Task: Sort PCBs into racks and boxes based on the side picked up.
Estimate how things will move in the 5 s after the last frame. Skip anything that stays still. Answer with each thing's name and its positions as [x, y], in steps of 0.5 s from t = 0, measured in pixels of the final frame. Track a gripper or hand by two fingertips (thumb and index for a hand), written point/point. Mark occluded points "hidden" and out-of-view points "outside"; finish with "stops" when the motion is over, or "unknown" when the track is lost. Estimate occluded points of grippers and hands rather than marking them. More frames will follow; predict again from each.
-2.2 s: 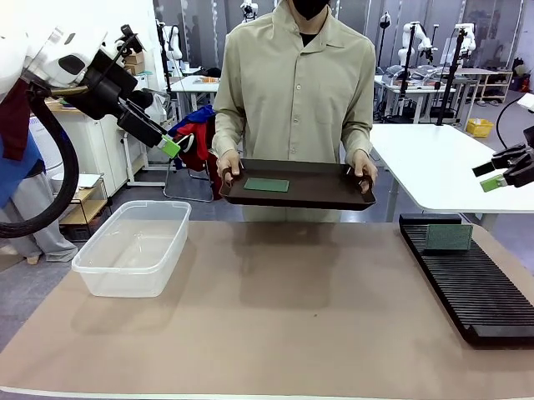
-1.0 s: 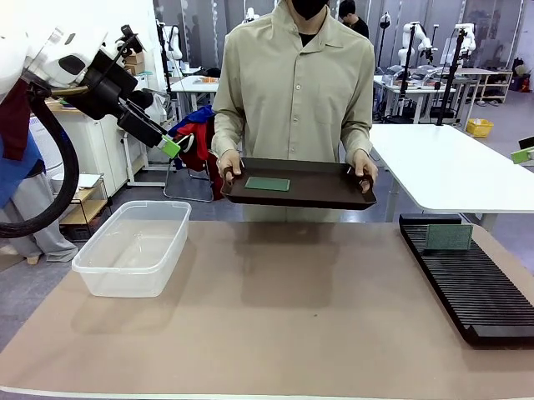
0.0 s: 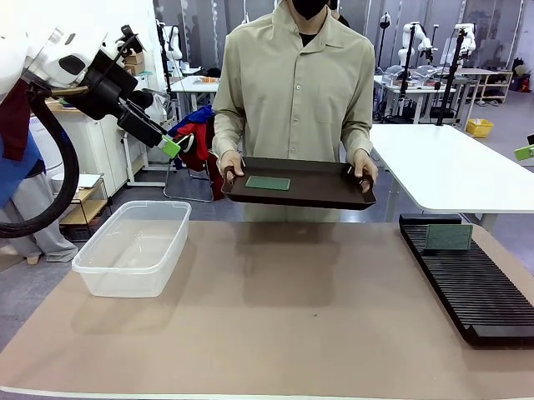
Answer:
green circuit board: [268, 182] [269, 179] [270, 175] [306, 161] [365, 141] [376, 141] [386, 154] [393, 161] [398, 165] [403, 170] [403, 170]
dark brown tray: [299, 183] [297, 183] [295, 182] [277, 185] [248, 190] [249, 189] [276, 188] [283, 190] [285, 192] stops
hand on the left: [241, 175]/[230, 179] [240, 174]/[230, 178] [240, 173]/[229, 177] [225, 173]/[214, 177] [201, 175]/[189, 177] [202, 176]/[189, 178] [221, 177]/[209, 181] [226, 178]/[215, 183] stops
hand on the right: [358, 177]/[365, 190] [325, 173]/[326, 182] [292, 170]/[288, 174] [309, 156]/[308, 160] [360, 136]/[366, 142] [370, 136]/[377, 143] [379, 148]/[387, 154] [385, 153]/[393, 159] [391, 158]/[398, 163] [394, 161]/[402, 167] [394, 162]/[402, 168]
robot's right gripper: [530, 141]/[517, 154] [532, 141]/[520, 154] [532, 141]/[520, 154] [532, 141]/[520, 154] [532, 141]/[520, 154] [532, 141]/[520, 154] [532, 141]/[520, 154] [532, 141]/[520, 154] [524, 160]/[511, 164] [501, 183]/[487, 168] [481, 184]/[469, 165]

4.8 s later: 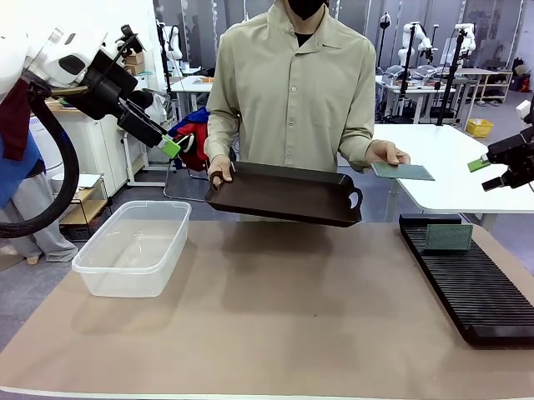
robot's right gripper: [485, 187]/[471, 169] [482, 185]/[469, 165] [463, 178]/[455, 146] [448, 178]/[441, 143] [431, 189]/[428, 155] [426, 184]/[429, 149] [423, 179]/[429, 144] [418, 175]/[425, 144] [416, 167]/[420, 148] [414, 163]/[416, 157] [416, 166]/[416, 165]

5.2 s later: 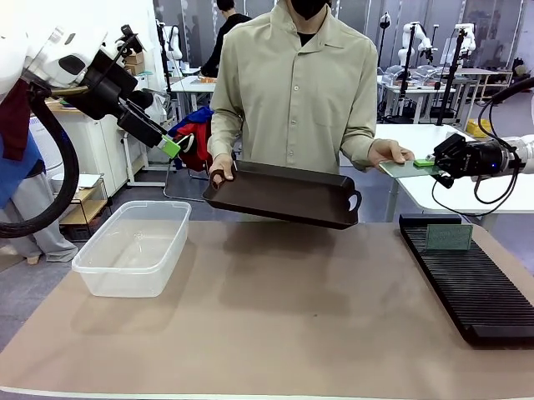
green circuit board: [411, 168] [411, 168] [411, 168] [411, 168] [411, 168] [412, 169] [427, 174] [464, 179] [499, 181] [517, 184] [517, 188]
dark brown tray: [283, 195] [285, 194] [277, 193] [269, 192] [265, 190] [276, 188] [286, 189] [289, 189] stops
hand on the left: [229, 179]/[217, 182] [230, 179]/[219, 183] [223, 180]/[211, 184] [215, 181]/[203, 185] [208, 182]/[196, 186] [219, 179]/[207, 184] [230, 177]/[218, 182] [234, 178]/[223, 183] stops
hand on the right: [400, 162]/[407, 166] [400, 162]/[407, 166] [373, 172]/[380, 178] [345, 182]/[352, 190] [326, 186]/[334, 195] [336, 184]/[345, 193] [347, 186]/[356, 195] [350, 187]/[359, 196] stops
robot's right gripper: [416, 166]/[416, 165] [417, 166]/[417, 165] [417, 166]/[417, 165] [417, 166]/[417, 165] [417, 166]/[417, 165] [417, 166]/[417, 165] [428, 173]/[428, 172] [468, 173]/[469, 172] [513, 170]/[514, 170] [532, 173]/outside [529, 177]/[529, 177]

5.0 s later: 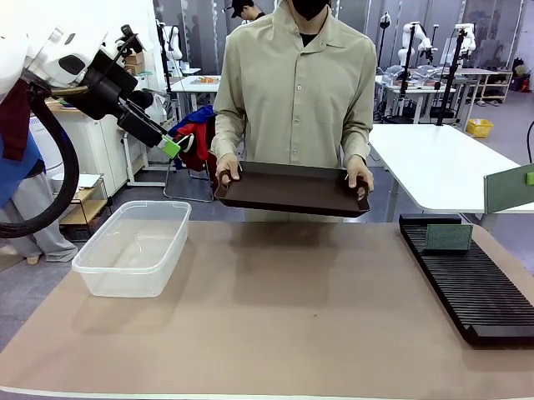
green circuit board: [517, 188] [512, 197] [507, 206] [502, 216] [496, 225] [490, 235] [484, 243] [477, 248] [475, 253] [473, 257] [473, 258]
robot's right gripper: [529, 177]/[529, 177] [527, 185]/[528, 186] [526, 187]/[527, 187] [514, 210]/[515, 210] [501, 230]/[502, 231] [496, 237]/[496, 238] [496, 237]/[496, 238] [487, 244]/[488, 245] [486, 250]/[486, 250] stops

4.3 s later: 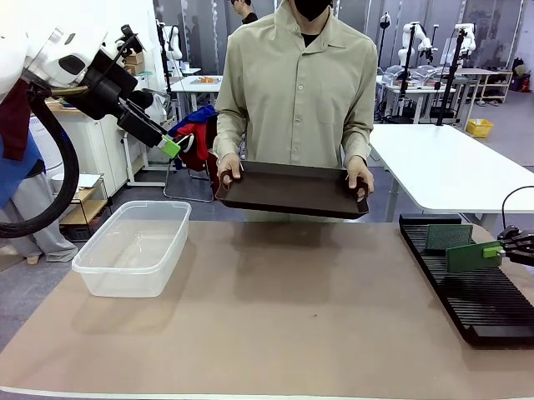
robot's right gripper: [484, 253]/[485, 254] [485, 252]/[485, 253] [484, 255]/[484, 256] [482, 258]/[482, 258] [480, 259]/[480, 260] [480, 260]/[481, 261] [480, 262]/[488, 272] [481, 254]/[500, 276] [486, 242]/[505, 266] [488, 235]/[504, 258] [487, 238]/[504, 260]

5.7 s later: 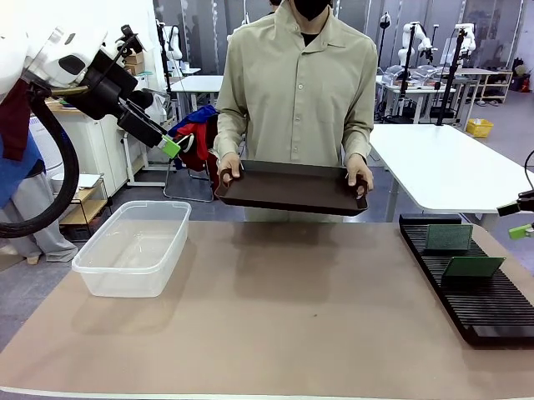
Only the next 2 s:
robot's right gripper: [500, 214]/[510, 234] [521, 195]/[531, 216] outside outside outside

